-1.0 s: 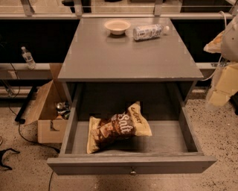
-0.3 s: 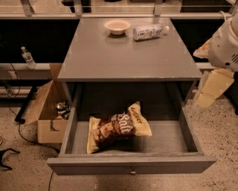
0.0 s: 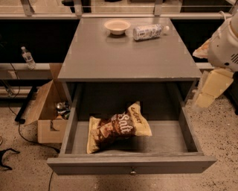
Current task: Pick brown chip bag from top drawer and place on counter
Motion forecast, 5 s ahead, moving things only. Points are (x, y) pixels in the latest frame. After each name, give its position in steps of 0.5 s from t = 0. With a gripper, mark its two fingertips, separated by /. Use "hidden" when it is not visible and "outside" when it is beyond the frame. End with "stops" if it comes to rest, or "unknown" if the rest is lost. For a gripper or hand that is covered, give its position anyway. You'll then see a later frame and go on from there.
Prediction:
brown chip bag: (118, 128) (118, 128) (118, 128) (118, 128) (118, 128) (118, 128) (118, 128) (117, 128) (117, 129) (117, 129) (126, 125)
robot gripper: (196, 110)/(193, 54) (183, 124)/(179, 70) (166, 137)/(159, 88) (150, 142)/(146, 97) (147, 143)/(142, 97) (139, 143)/(132, 99) (134, 142)/(127, 101) (130, 143)/(124, 103) (128, 144)/(122, 109) (127, 136)/(124, 115) (136, 128)/(134, 112)

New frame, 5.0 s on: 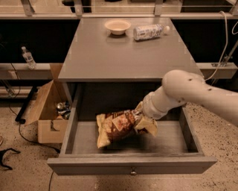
brown chip bag: (126, 125) (138, 117) (145, 113) (161, 99) (177, 86) (184, 73) (175, 63) (166, 54) (157, 49) (155, 46) (153, 46)
robot gripper: (136, 128)/(134, 112) (150, 122)/(149, 105) (157, 118)/(157, 101) (173, 107)/(176, 88) (189, 95)/(195, 74) (196, 84)/(204, 63) (185, 72)/(193, 54) (174, 60)/(181, 45) (164, 54)/(171, 42) (161, 52)/(168, 41) (158, 51)/(166, 40)

